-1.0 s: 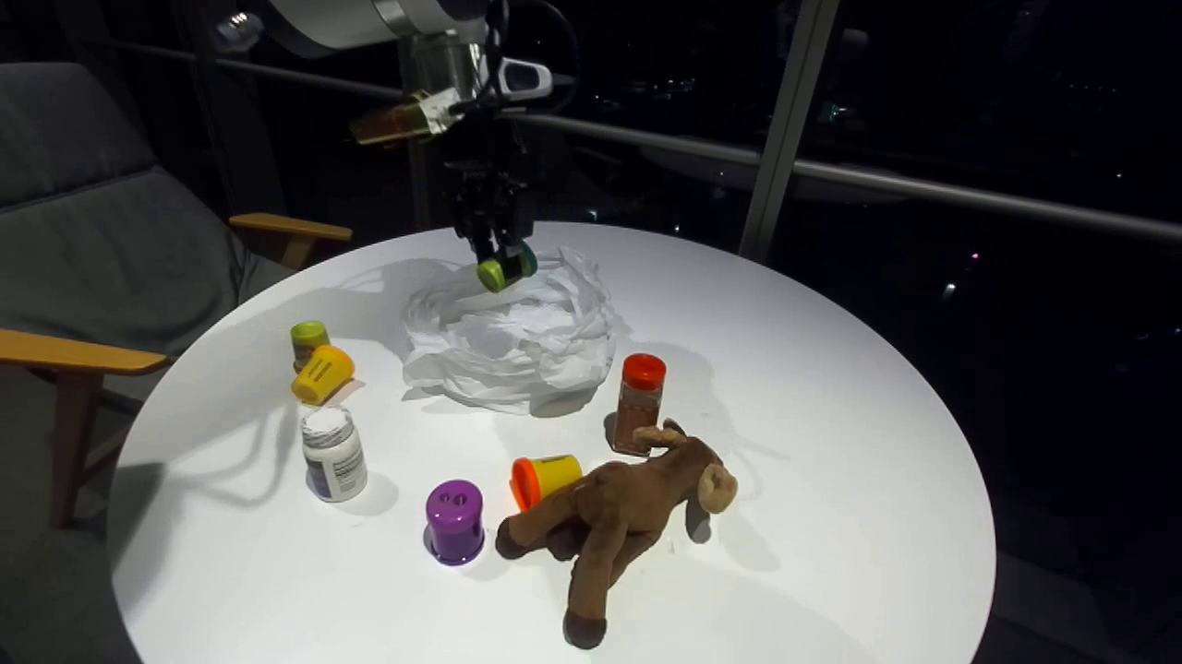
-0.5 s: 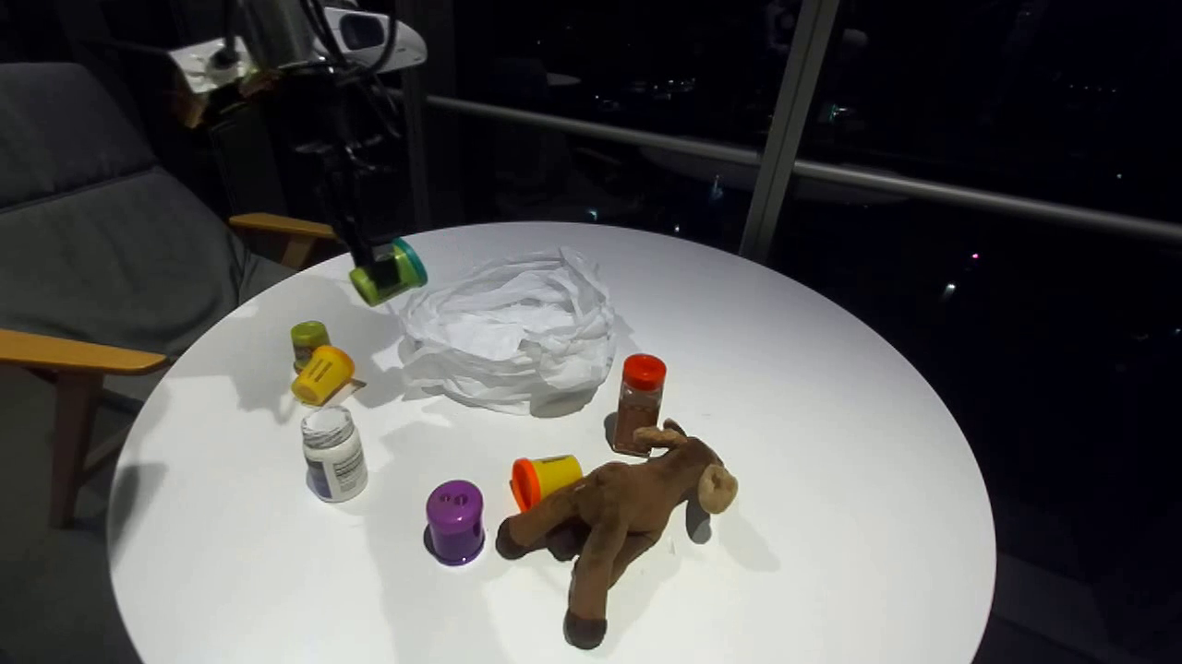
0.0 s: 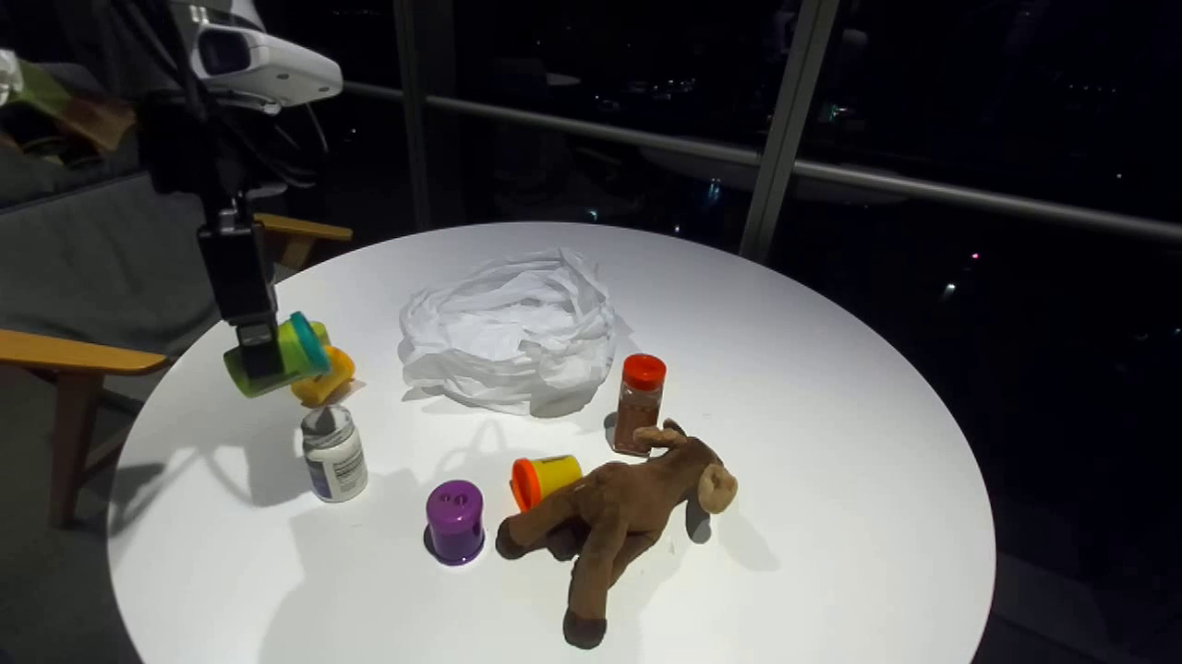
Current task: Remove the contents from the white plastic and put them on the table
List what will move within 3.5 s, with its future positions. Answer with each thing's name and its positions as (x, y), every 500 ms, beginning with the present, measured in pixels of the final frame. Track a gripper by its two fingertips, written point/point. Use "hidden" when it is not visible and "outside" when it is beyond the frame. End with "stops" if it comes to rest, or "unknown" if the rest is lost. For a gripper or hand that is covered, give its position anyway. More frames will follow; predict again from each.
green Play-Doh tub with teal lid: (277, 356) (287, 441) (317, 472) (342, 487) (365, 493) (387, 499) stops
white pill bottle: (334, 454) (334, 454) (337, 446) (343, 438) (351, 429) (359, 420) stops
gripper: (273, 371)/(274, 361) (280, 461)/(281, 441) (306, 509)/(299, 488) (355, 491)/(337, 455) (393, 455)/(368, 412) (413, 298)/(372, 275) (352, 136)/(296, 132) (312, 91)/(245, 94)

